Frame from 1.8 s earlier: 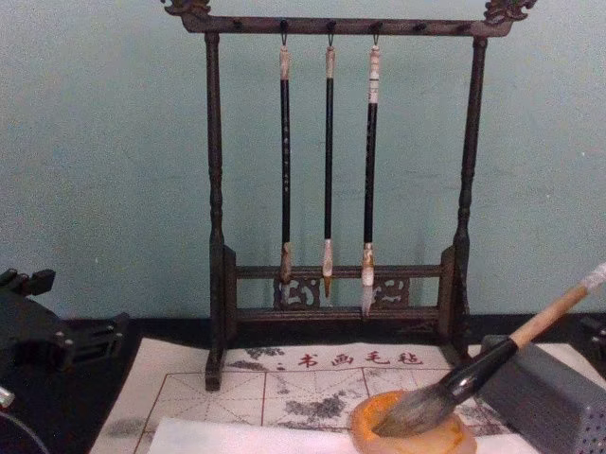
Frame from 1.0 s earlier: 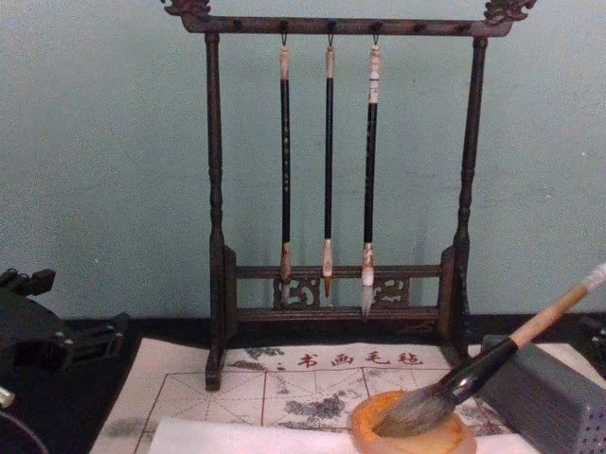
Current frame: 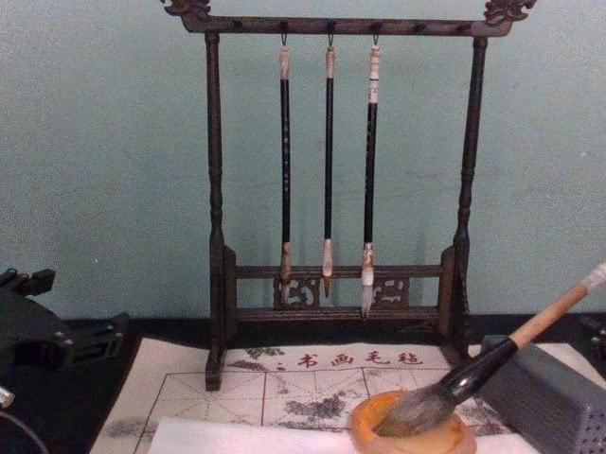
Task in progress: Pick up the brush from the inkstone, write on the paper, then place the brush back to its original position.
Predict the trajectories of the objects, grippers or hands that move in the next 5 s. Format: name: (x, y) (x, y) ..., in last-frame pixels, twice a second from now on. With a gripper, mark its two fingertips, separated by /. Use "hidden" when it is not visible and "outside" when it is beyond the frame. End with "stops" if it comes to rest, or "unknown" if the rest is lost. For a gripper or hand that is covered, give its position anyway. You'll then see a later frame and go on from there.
robot's right gripper: (588, 323)/outside (588, 323)/outside (588, 323)/outside (588, 323)/outside (586, 322)/outside (581, 308)/outside (575, 293)/outside (556, 277)/outside (541, 264)/(588, 320) (533, 264)/(578, 321) (531, 263)/(577, 319)

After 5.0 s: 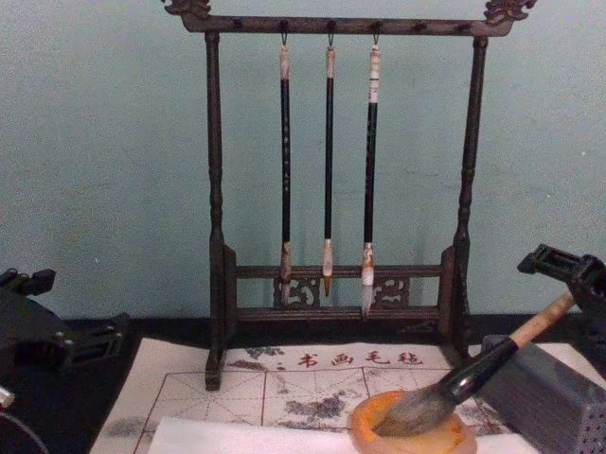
large calligraphy brush with wooden handle: (491, 355) (491, 355) (491, 355) (491, 355) (493, 355) (495, 340) (495, 297) (490, 247) (479, 224) (473, 231) (475, 239)
robot's right gripper: (531, 263)/(577, 319) (530, 265)/(577, 319) (531, 266)/(576, 317) (540, 278)/(565, 306) (550, 287)/(560, 298) (548, 272)/(558, 283) (541, 214)/(550, 224) (516, 151)/(528, 156) (489, 125)/(502, 127) (474, 135)/(487, 135) (477, 136)/(490, 135)

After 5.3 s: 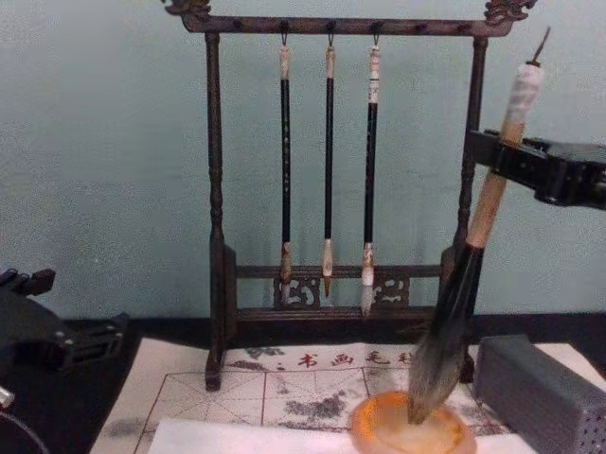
large calligraphy brush with wooden handle: (475, 244) (487, 282) (494, 316) (486, 331) (477, 346) (483, 351) (497, 352) (508, 337) (514, 314) (518, 287) (511, 253)
robot's right gripper: (476, 140)/(488, 138) (490, 162)/(501, 159) (490, 200)/(500, 196) (477, 215)/(488, 210) (469, 231)/(480, 227) (472, 235)/(483, 230) (489, 237)/(500, 232) (507, 237)/(518, 233) (515, 222)/(526, 218) (528, 162)/(539, 162) (540, 144)/(551, 150)

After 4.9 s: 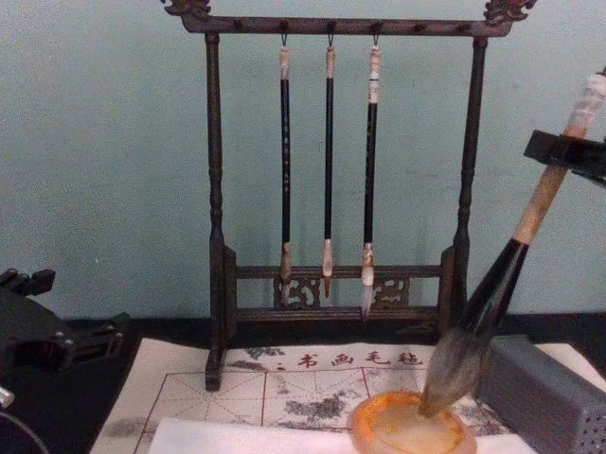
large calligraphy brush with wooden handle: (513, 251) (504, 260) (497, 291) (497, 309) (495, 323) (493, 334) (492, 341) (492, 343) (492, 343) (492, 351) (492, 354)
robot's right gripper: (538, 140)/(549, 146) (542, 168)/(551, 177) (544, 211)/(553, 222) (547, 237)/(556, 249) (542, 252)/(551, 264) (541, 264)/(550, 276) (540, 273)/(549, 285) (542, 276)/(551, 288) (542, 275)/(551, 287) (533, 266)/(556, 295) (523, 254)/(566, 308)

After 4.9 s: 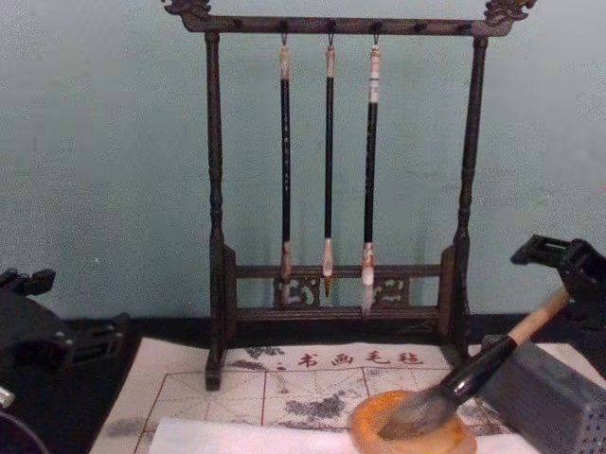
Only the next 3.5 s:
robot's right gripper: (525, 256)/(563, 306) (523, 252)/(568, 310) (542, 261)/(591, 319) (556, 286)/outside (546, 299)/outside (537, 312)/outside stops

